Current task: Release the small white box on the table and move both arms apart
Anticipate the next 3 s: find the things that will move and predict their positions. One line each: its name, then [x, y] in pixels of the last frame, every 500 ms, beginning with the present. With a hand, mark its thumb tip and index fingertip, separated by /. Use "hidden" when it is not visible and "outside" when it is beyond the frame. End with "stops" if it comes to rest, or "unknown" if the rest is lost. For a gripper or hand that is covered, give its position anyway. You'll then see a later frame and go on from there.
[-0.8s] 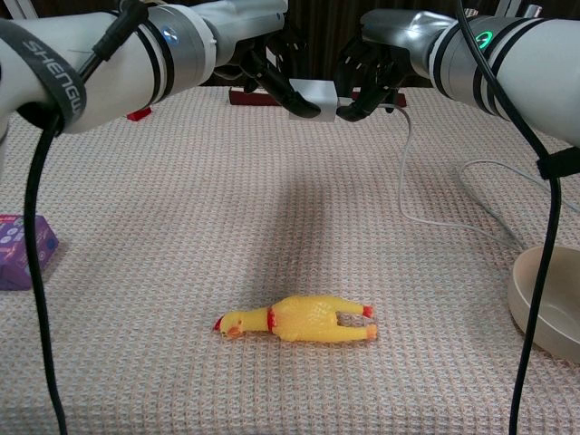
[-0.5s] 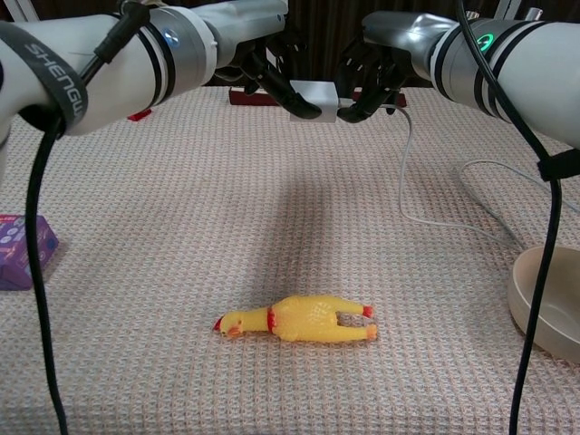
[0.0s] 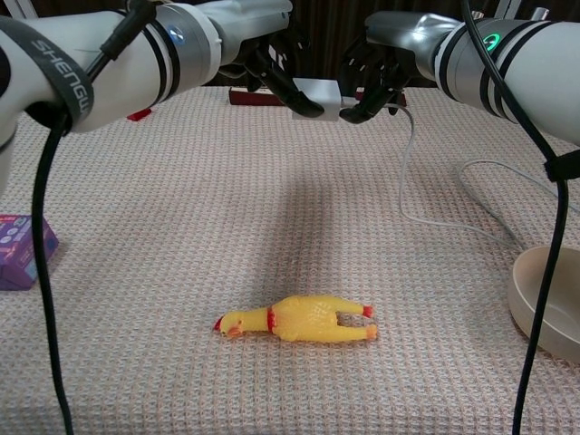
small white charger box: [316, 100] [314, 102] [302, 104] [271, 108] [223, 127] [215, 139] [215, 139]
white USB cable: [450, 225] [449, 224] [452, 225] [459, 229] [461, 233] [462, 240] [465, 240]
left robot hand: [320, 111]/[301, 84] [318, 115]/[299, 87] [306, 117]/[290, 88] [273, 121]/[263, 92] [214, 131]/[220, 93] [191, 130]/[210, 79] outside
right robot hand: [343, 114]/[347, 94] [342, 111]/[348, 94] [354, 113]/[360, 96] [379, 119]/[384, 103] [384, 128]/[383, 113] [410, 112]/[406, 84] [469, 74]/[468, 27]

